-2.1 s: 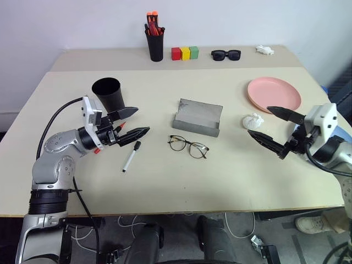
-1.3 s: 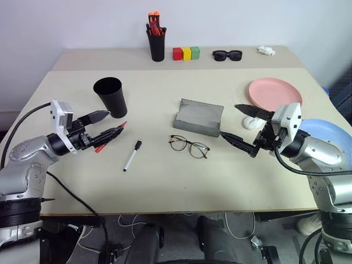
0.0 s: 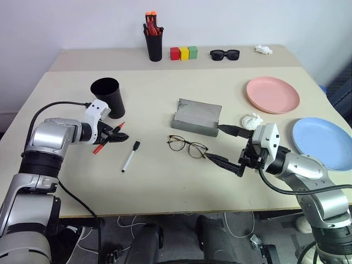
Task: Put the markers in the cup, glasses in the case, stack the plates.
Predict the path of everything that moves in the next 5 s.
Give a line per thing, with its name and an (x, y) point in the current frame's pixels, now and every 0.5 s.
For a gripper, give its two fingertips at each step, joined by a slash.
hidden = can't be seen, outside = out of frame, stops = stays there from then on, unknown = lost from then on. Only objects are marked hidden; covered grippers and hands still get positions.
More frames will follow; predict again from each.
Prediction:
red and black marker: (110, 137) (112, 133) (111, 97) (71, 31) (91, 50) (91, 59) (110, 90) (115, 100) stops
left gripper: (113, 134)/(129, 137) (116, 127)/(123, 124) (115, 85)/(119, 84) (64, 9)/(69, 10) (85, 37)/(90, 37) (85, 47)/(90, 46) (79, 49)/(102, 52) (91, 68)/(115, 71) (110, 100)/(130, 101) (129, 132)/(145, 131) (134, 142)/(145, 141)
right gripper: (216, 127)/(204, 153) (217, 125)/(205, 151) (218, 121)/(205, 148) (217, 117)/(205, 144) (223, 108)/(210, 133) (224, 108)/(211, 133) (225, 108)/(211, 134) (226, 112)/(213, 137) (226, 117)/(214, 143) (227, 123)/(215, 148) (228, 130)/(217, 155)

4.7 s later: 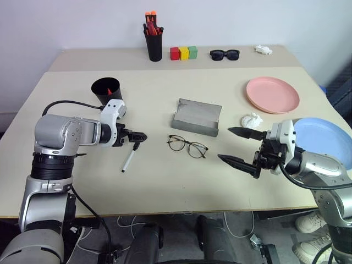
white marker with black cap: (131, 156) (131, 155) (136, 127) (113, 63) (88, 43) (88, 60) (97, 70) (102, 73) (103, 70) (102, 69) (101, 77)
left gripper: (132, 138)/(147, 137) (136, 144)/(144, 143) (141, 116)/(146, 115) (112, 46)/(116, 45) (81, 23)/(86, 23) (79, 41)/(84, 40) (90, 52)/(95, 52) (96, 57)/(101, 56) (96, 54)/(102, 53) (95, 52)/(101, 51) (93, 53)/(101, 53)
right gripper: (228, 129)/(217, 155) (228, 130)/(217, 156) (229, 126)/(217, 152) (229, 112)/(216, 139) (226, 106)/(213, 132) (226, 104)/(213, 129) (228, 104)/(214, 129) (230, 106)/(214, 131) (231, 103)/(215, 128) (233, 101)/(217, 125) (233, 100)/(217, 125)

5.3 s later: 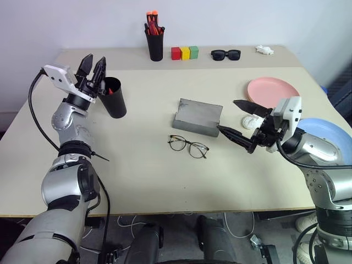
white marker with black cap: (103, 89) hidden (116, 100) (116, 100) hidden hidden (116, 100) (119, 100) (122, 100) (121, 100) (115, 100)
gray glasses case: (197, 118) (197, 118) (197, 118) (196, 114) (183, 109) (159, 108) (147, 134) (155, 149) (168, 147) (170, 147) (166, 147)
round-framed eyeglasses: (188, 146) (188, 146) (188, 146) (188, 146) (188, 146) (188, 146) (188, 146) (190, 142) (193, 135) (193, 135) (190, 134)
left gripper: (92, 53)/(105, 56) (133, 53)/(151, 65) (189, 100)/(199, 115) (197, 122)/(203, 130) (187, 121)/(190, 124) (161, 120)/(164, 123) (145, 146)/(148, 149) (154, 160)/(157, 164) (171, 158)/(174, 163) (175, 152)/(176, 161) (170, 135)/(170, 154)
right gripper: (233, 101)/(217, 126) (236, 105)/(220, 130) (247, 120)/(230, 143) (249, 120)/(230, 142) (250, 117)/(230, 140) (249, 115)/(229, 138) (246, 114)/(227, 137) (246, 114)/(226, 137) (245, 113)/(226, 137) (239, 111)/(221, 135) (221, 107)/(205, 130)

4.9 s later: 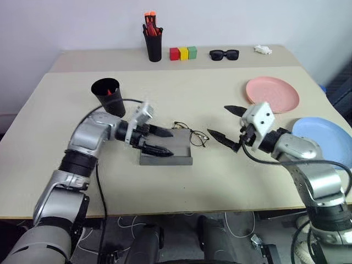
round-framed eyeglasses: (190, 134) (190, 134) (190, 134) (189, 133) (192, 132) (192, 132) (193, 131) (193, 131) (195, 129) (193, 127) (187, 115)
left gripper: (173, 135)/(174, 154) (155, 132)/(156, 154) (149, 128)/(150, 151) (150, 123)/(152, 147) (150, 123)/(151, 147) (150, 122)/(152, 146) (151, 121)/(153, 146) (152, 120)/(155, 145) (153, 119)/(156, 144) (153, 120)/(156, 145) (144, 119)/(147, 142)
right gripper: (224, 107)/(207, 129) (209, 111)/(196, 132) (201, 111)/(191, 132) (200, 109)/(191, 132) (207, 107)/(198, 131) (202, 106)/(192, 129) (200, 109)/(192, 129) (197, 112)/(194, 129) (194, 112)/(195, 131) (190, 116)/(192, 129) (187, 110)/(188, 115)

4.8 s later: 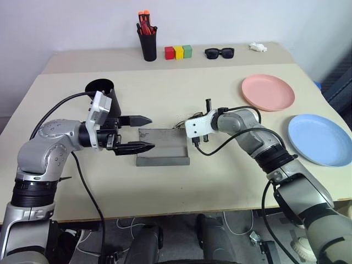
round-framed eyeglasses: (191, 124) (182, 101) (168, 94) (155, 122) (157, 138) (160, 147) (161, 151) (162, 153) (162, 156) stops
left gripper: (153, 121)/(156, 145) (132, 116)/(135, 138) (110, 112)/(114, 133) (95, 109)/(102, 131) (97, 106)/(104, 129) (99, 104)/(105, 127) (110, 105)/(114, 122) (122, 106)/(125, 116) (135, 108)/(136, 111) (145, 122)/(146, 125) (150, 131)/(151, 133)
right gripper: (188, 119)/(190, 124) (185, 96)/(186, 101) (173, 89)/(173, 93) (158, 115)/(158, 120) (159, 133)/(158, 137) (162, 141)/(161, 145) (171, 135)/(167, 146) (180, 126)/(173, 145) (190, 117)/(179, 144) (188, 118)/(177, 146) (188, 118)/(175, 145)

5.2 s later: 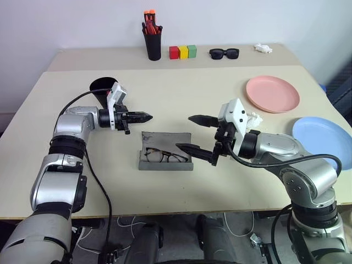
gray glasses case: (166, 151) (168, 155) (168, 155) (168, 155) (168, 155) (168, 157) (169, 164) stops
blue plate: (325, 144) (325, 144) (325, 144) (325, 144) (325, 144) (325, 144) (325, 144) (325, 144) (325, 144) (323, 138) (311, 112)
left gripper: (151, 116)/(153, 117) (150, 131)/(151, 133) (145, 125)/(147, 127) (146, 122)/(148, 124) (146, 122)/(147, 123) (150, 134)/(151, 136) (158, 149)/(159, 151) (160, 155)/(162, 157) (164, 141)/(166, 146) (165, 110)/(167, 126) (165, 105)/(168, 122)
right gripper: (188, 118)/(175, 145) (186, 118)/(174, 145) (186, 118)/(174, 145) (187, 116)/(175, 144) (188, 115)/(175, 142) (189, 125)/(179, 153) (201, 146)/(194, 174) (206, 143)/(198, 169) (229, 130)/(218, 151) (290, 128)/(280, 137) (282, 110)/(275, 115)

